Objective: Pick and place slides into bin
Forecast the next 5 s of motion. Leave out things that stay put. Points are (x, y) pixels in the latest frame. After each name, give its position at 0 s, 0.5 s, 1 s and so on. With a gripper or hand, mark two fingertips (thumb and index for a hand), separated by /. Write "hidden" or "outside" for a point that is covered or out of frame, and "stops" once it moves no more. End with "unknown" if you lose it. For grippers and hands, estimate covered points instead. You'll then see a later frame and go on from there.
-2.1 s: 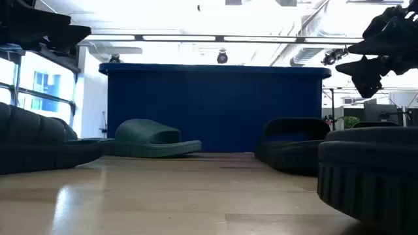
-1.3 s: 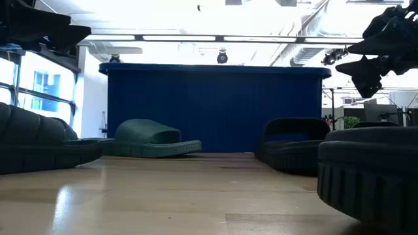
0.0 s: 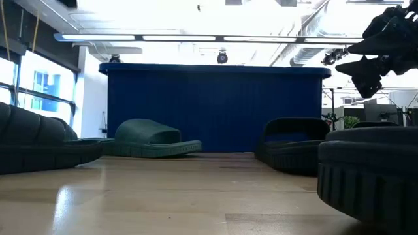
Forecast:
black slide sandal: (376, 140) (376, 140) (376, 140) (376, 140) (376, 140) (376, 140) (377, 139) (354, 106) (314, 51) (282, 7) hidden
robot's left gripper: outside outside outside (173, 22)/(155, 3) (173, 25)/(155, 8) (176, 27)/(163, 11) (184, 19)/outside (190, 1)/outside outside outside outside
robot's right gripper: (345, 52)/(335, 68) (335, 56)/(328, 69) (334, 55)/(328, 71) outside (395, 100)/(389, 103) (389, 122)/(379, 111) (383, 135)/(377, 127) (362, 96)/(362, 96) outside (273, 30)/(273, 30) (266, 97)/(266, 97)

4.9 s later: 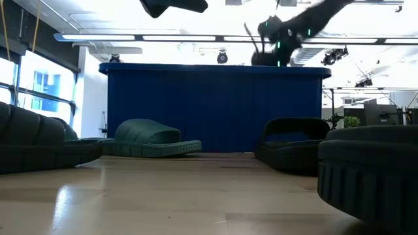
black slide sandal: (298, 146) (298, 146) (298, 146) (298, 146) (298, 146) (298, 146) (298, 146) (292, 145) (299, 54) (262, 18) (225, 51)
robot's left gripper: outside outside outside outside outside (257, 11)/outside (285, 100)/(295, 106) (270, 115)/(273, 117) (301, 48)/(302, 48) outside (214, 49)/(214, 49)
robot's right gripper: (268, 87)/(268, 87) (262, 124)/(261, 121) (257, 107)/(258, 102) (264, 113)/(266, 109) (245, 81)/(247, 82) outside outside outside outside outside outside

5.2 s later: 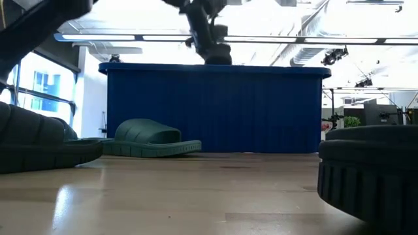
human hand: outside outside (89, 50)/(156, 34) (103, 38)/(189, 8) outside outside outside outside outside outside outside
robot's left gripper: (215, 64)/(215, 64) (215, 107)/(215, 107) (220, 121)/(221, 123) (234, 120)/(236, 122) (237, 108)/(240, 111) (232, 70)/(236, 73) (201, 20)/(202, 14) outside (150, 82)/(154, 87) (154, 111)/(161, 117) (156, 122)/(163, 130)
robot's right gripper: outside (275, 9)/(280, 10) (263, 22)/(269, 23) (264, 23)/(270, 24) (271, 27)/(277, 27) (279, 19)/(284, 19) (289, 4)/(294, 5) (289, 6)/(294, 6) (292, 2)/(296, 4) outside outside

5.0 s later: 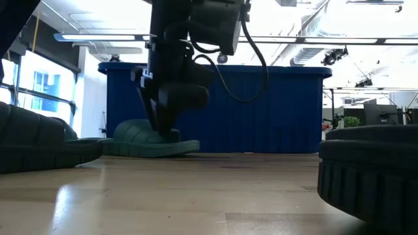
green slide sandal: (144, 140) (140, 140) (135, 140) stops
robot's left gripper: (156, 122)/(163, 130) (131, 116)/(134, 124) (132, 118)/(133, 120) (159, 88)/(159, 88) (186, 42)/(186, 42) outside outside (75, 53)/(74, 52) (105, 87)/(103, 80) (102, 106)/(103, 103) (110, 119)/(111, 115)

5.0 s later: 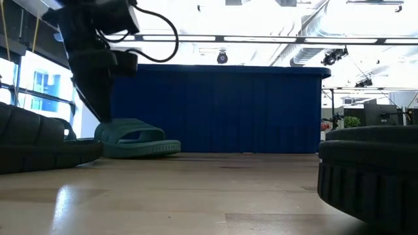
green slide sandal: (133, 140) (144, 141) (149, 141) (165, 118) (186, 89) (206, 59) (223, 16) (212, 44) hidden hidden hidden
robot's left gripper: (110, 119)/(111, 115) (131, 118)/(133, 111) (135, 110)/(135, 110) (138, 116)/(142, 105) (167, 127)/(169, 122) (224, 41)/(225, 40) outside (240, 48)/(240, 48) (264, 79)/(264, 79) (264, 81)/(268, 75) (268, 81)/(272, 72)

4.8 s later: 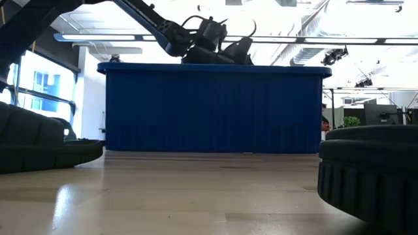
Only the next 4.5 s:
robot's left gripper: (264, 84)/(269, 75) (273, 79)/(277, 69) (262, 85)/(265, 73) (268, 67)/(269, 53) (252, 90)/(257, 76) (257, 75)/(261, 62) (252, 79)/(256, 67) (249, 3)/outside outside outside

